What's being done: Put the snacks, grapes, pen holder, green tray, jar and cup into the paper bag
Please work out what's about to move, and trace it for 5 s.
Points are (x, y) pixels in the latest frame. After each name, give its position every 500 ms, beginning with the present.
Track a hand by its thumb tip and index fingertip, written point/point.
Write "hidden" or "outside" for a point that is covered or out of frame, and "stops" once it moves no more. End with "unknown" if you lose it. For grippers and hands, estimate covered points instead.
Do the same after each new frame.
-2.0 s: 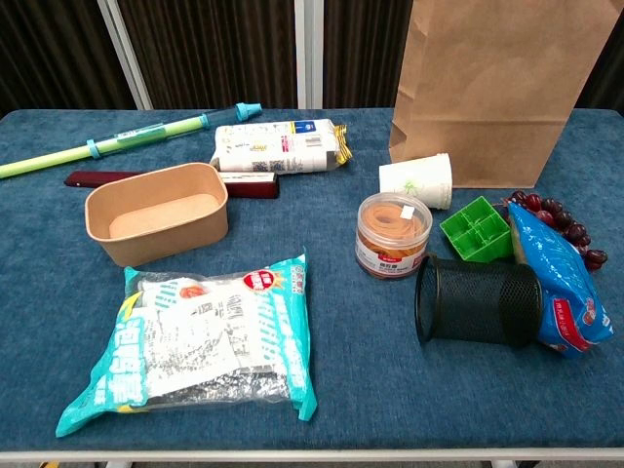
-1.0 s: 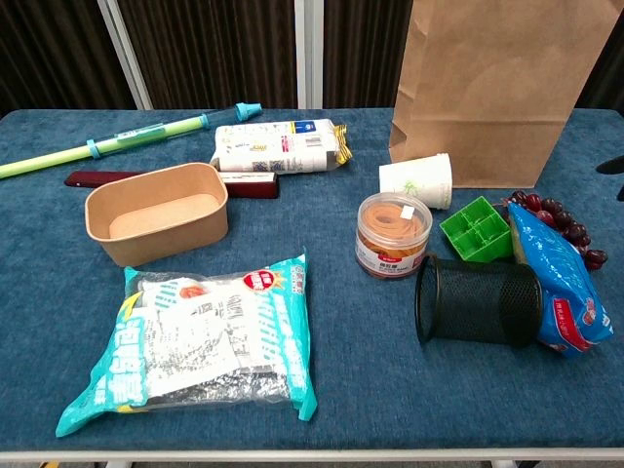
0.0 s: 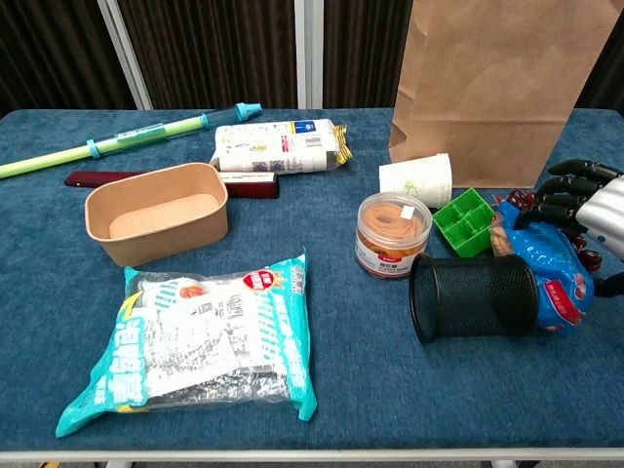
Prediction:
blue snack bag: (542, 266) (568, 140) hidden hidden hidden hidden hidden hidden hidden hidden hidden
black mesh pen holder: (473, 297) (463, 297) stops
five-fingered robot hand: (585, 289)/(515, 227) (614, 147)/(553, 87) outside outside outside outside outside outside outside (622, 234)/(564, 159) (570, 243)/(519, 183)

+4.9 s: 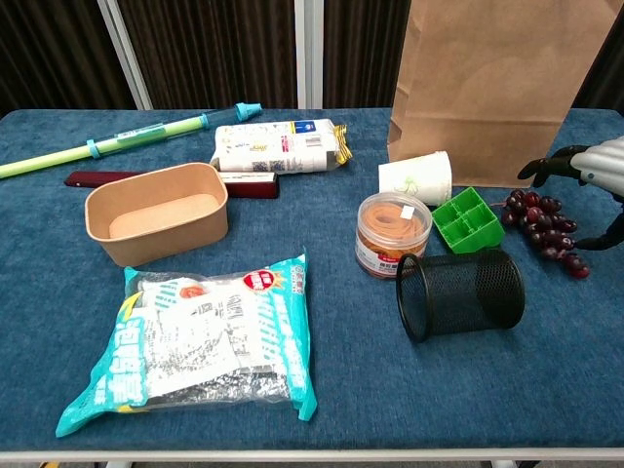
bunch of purple grapes: (544, 229) (530, 242) (551, 197) (580, 38) hidden hidden hidden hidden hidden hidden hidden
five-fingered robot hand: (575, 244)/(519, 176) (551, 240)/(520, 211) (567, 182)/(551, 155) outside outside outside outside outside outside (509, 218)/(424, 91) (485, 312)/(405, 196)

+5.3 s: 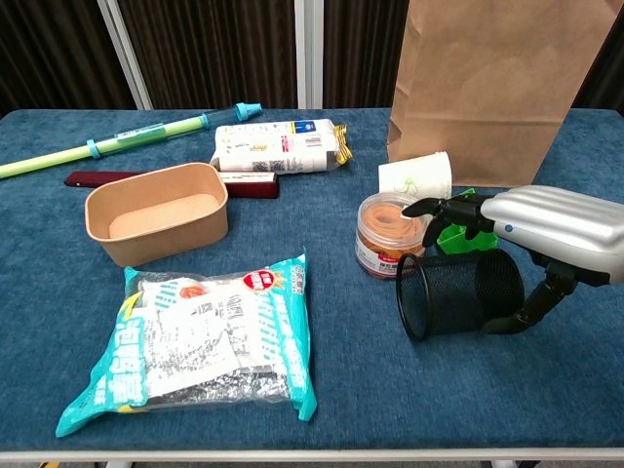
black mesh pen holder: (460, 294) (458, 291) (473, 199) hidden hidden hidden hidden hidden hidden hidden hidden
five-fingered robot hand: (483, 328)/(402, 213) (465, 332)/(396, 246) (478, 250)/(411, 136) outside outside outside outside outside (548, 64)/(472, 46) (537, 225)/(469, 161) (519, 251)/(460, 170)

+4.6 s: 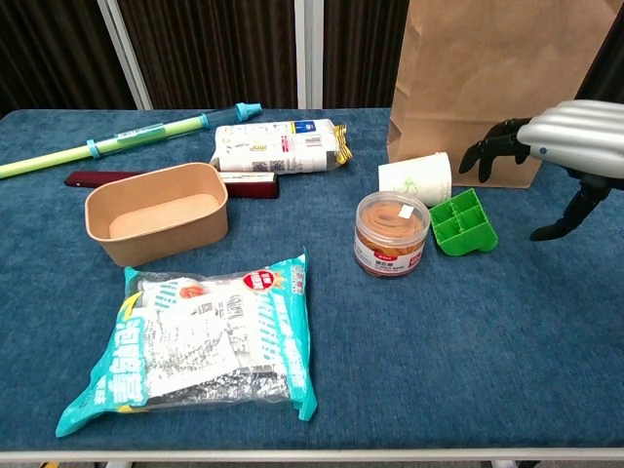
green compartment tray: (463, 224) (463, 224) (463, 224) (470, 213) (511, 112) (551, 0) hidden hidden hidden hidden hidden
five-fingered robot hand: (531, 237)/(460, 171) (516, 254)/(460, 170) (489, 247)/(450, 171) (482, 233)/(455, 171) (529, 123)/(498, 96) (573, 0)/(536, 0) outside outside outside (476, 102)/(400, 0) (452, 215)/(358, 129)

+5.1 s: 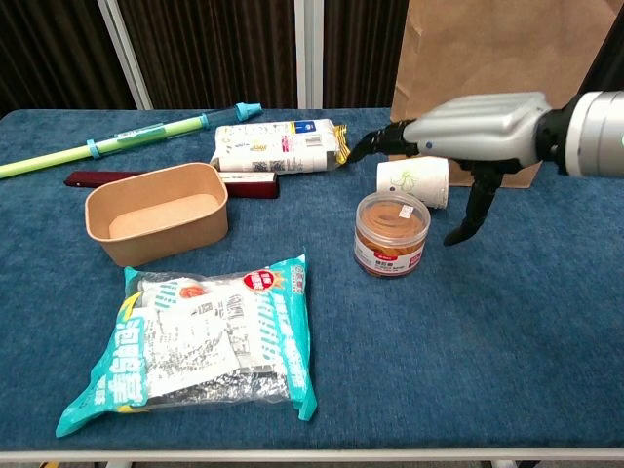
clear jar of rubber bands: (391, 234) (391, 234) (367, 159) hidden hidden hidden hidden hidden hidden hidden hidden
five-fingered robot hand: (446, 243)/(348, 161) (422, 264)/(337, 193) (389, 190)/(324, 125) outside outside outside outside outside (519, 102)/(480, 44) (511, 160)/(479, 95) (486, 206)/(465, 141)

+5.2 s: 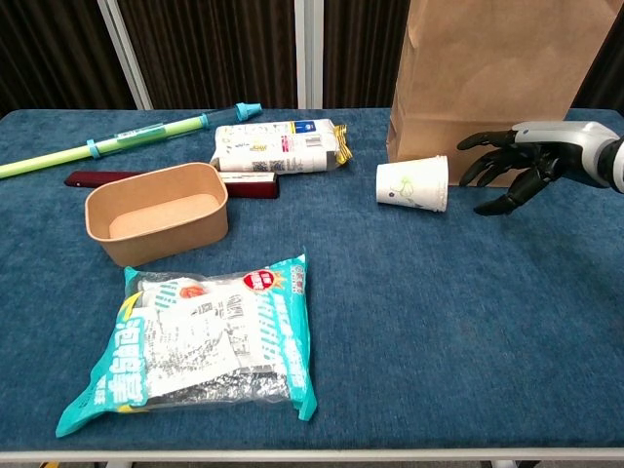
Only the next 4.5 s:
white paper cup: (413, 184) (408, 180) (377, 167) (357, 168) (370, 175) (398, 184) (422, 186) (412, 162) hidden hidden
five-fingered robot hand: (475, 210)/(458, 147) (424, 213)/(406, 149) (397, 205)/(361, 134) (367, 192)/(344, 161) (359, 175)/(355, 169) (369, 171)/(366, 168) (383, 168)/(381, 164) (371, 135)/(370, 131) outside outside

